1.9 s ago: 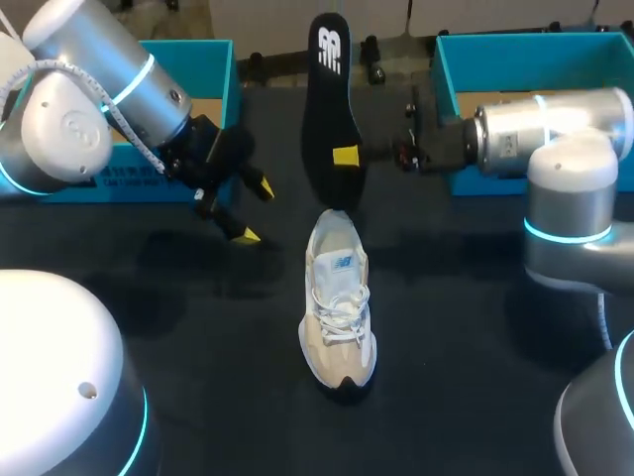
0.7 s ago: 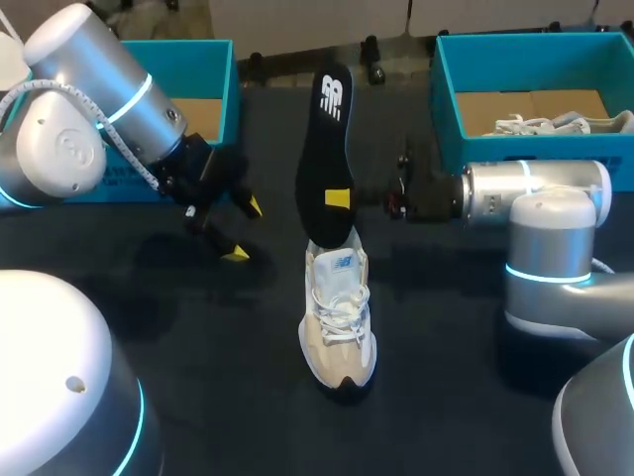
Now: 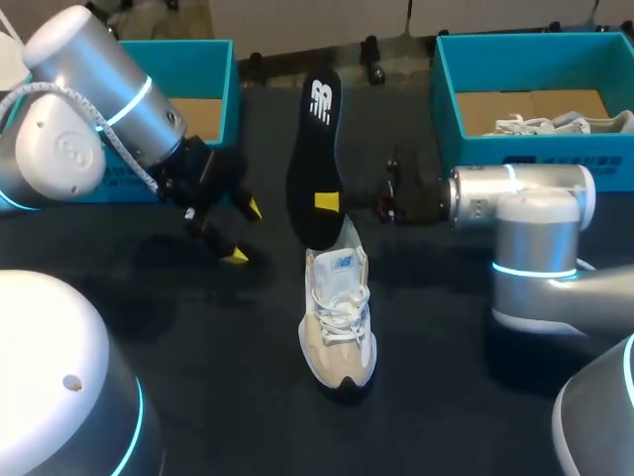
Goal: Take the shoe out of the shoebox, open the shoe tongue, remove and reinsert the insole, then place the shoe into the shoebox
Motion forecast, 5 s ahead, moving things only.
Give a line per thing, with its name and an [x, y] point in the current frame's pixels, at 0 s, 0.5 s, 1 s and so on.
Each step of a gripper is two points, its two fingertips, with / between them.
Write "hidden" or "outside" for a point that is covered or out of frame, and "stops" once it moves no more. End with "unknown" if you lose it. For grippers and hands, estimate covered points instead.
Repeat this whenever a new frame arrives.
black insole: [316, 165] [313, 169] [311, 171] [309, 170] [309, 168] [308, 171] [308, 174] [308, 176] [307, 172] [309, 168] [313, 169]
robot's right gripper: [315, 201]/[315, 200] [312, 204]/[312, 203] [310, 206]/[310, 205] [309, 205]/[309, 205] [308, 201]/[308, 201] [307, 206]/[307, 205] [306, 208]/[306, 208] [306, 212]/[306, 212] [306, 205]/[306, 205] [309, 200]/[309, 199] [311, 202]/[311, 202]

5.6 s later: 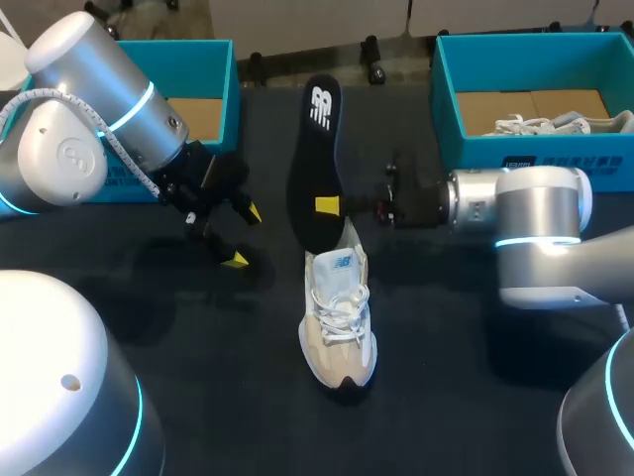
black insole: [317, 170] [322, 172] [327, 173] [329, 177] [327, 185] [324, 194] [326, 200] [326, 206] [326, 214] [327, 219] [334, 217]
robot's right gripper: [316, 204]/[316, 204] [323, 206]/[323, 206] [328, 208]/[328, 207] [331, 211]/[331, 211] [328, 218]/[328, 217] [325, 228]/[325, 227] [329, 235]/[329, 234] [329, 242]/[329, 241] [329, 253]/[329, 253] [329, 261]/[329, 261] [331, 255]/[331, 254]

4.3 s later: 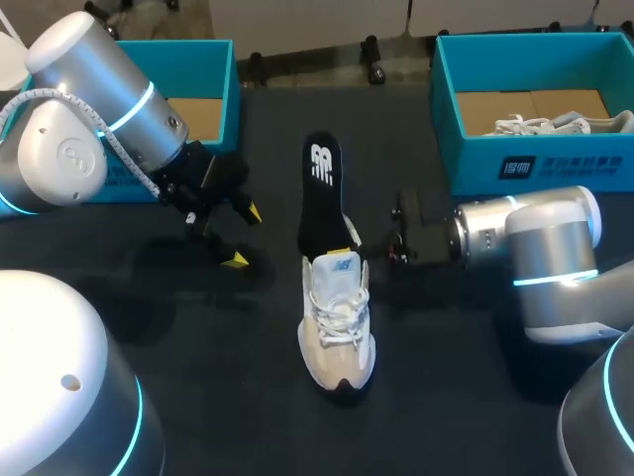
black insole: [325, 219] [331, 218] [336, 218] [337, 218] [336, 220] [334, 229] [333, 239] [334, 239] [337, 241] [336, 252] [338, 257]
robot's right gripper: [328, 260]/[328, 260] [331, 257]/[331, 257] [331, 253]/[332, 250] [330, 244]/[331, 239] [329, 244]/[328, 243] [328, 255]/[328, 255] [323, 269]/[323, 268] [324, 257]/[324, 256] [328, 249]/[328, 249] [326, 266]/[326, 265] [323, 265]/[323, 264]

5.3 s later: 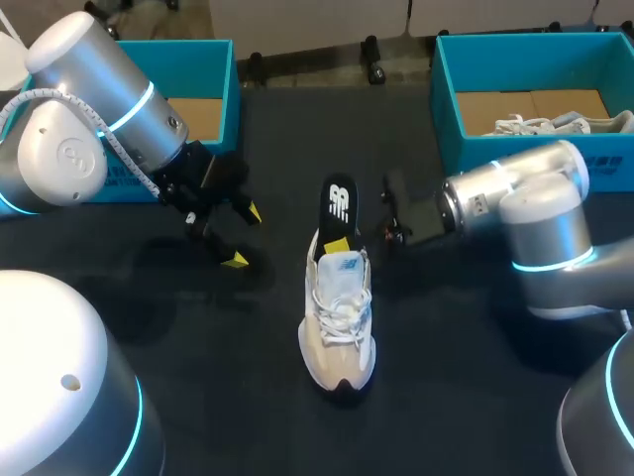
black insole: [339, 258] [339, 258] [337, 276] [339, 276] [340, 277] [337, 293] [338, 291] [339, 289] [338, 303] stops
robot's right gripper: [327, 252]/[327, 250] [329, 247]/[329, 247] [325, 267]/[325, 266] [326, 258]/[326, 257] [331, 247]/[331, 246] [325, 266]/[325, 266] [326, 258]/[326, 257] [332, 241]/[332, 241] [328, 261]/[328, 261] [326, 263]/[327, 262] [327, 245]/[328, 244]

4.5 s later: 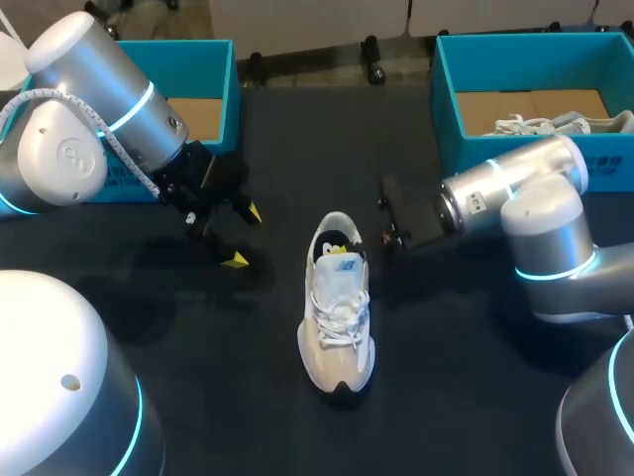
robot's left gripper: [255, 225]/[244, 263] [255, 225]/[244, 263] [255, 225]/[244, 263] [255, 225]/[244, 263] [255, 225]/[244, 263] [255, 225]/[244, 263] [255, 225]/[244, 263] [255, 225]/[244, 263] [248, 218]/[241, 253] [240, 193]/[234, 225] [229, 174]/[220, 208]
robot's right gripper: [326, 263]/[327, 262] [327, 245]/[328, 244] [327, 242]/[327, 242] [322, 256]/[322, 256] [321, 243]/[323, 242] [320, 226]/[322, 223] [321, 203]/[323, 202] [328, 201]/[328, 201] [335, 204]/[335, 204] [337, 212]/[337, 212] [334, 229]/[334, 229]

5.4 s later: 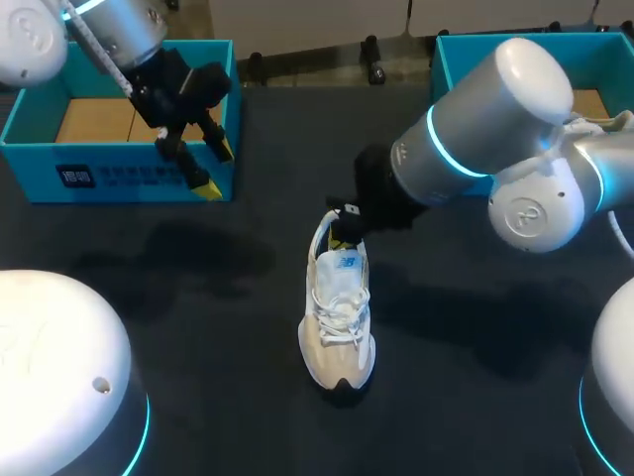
robot's right gripper: [330, 246]/[330, 246] [334, 252]/[334, 252] [335, 253]/[335, 253] [339, 263]/[339, 263] [337, 274]/[337, 274] [336, 264]/[336, 264] [337, 264]/[337, 264] [337, 251]/[337, 251] [336, 259]/[336, 259] [333, 261]/[333, 261] [333, 270]/[333, 270]

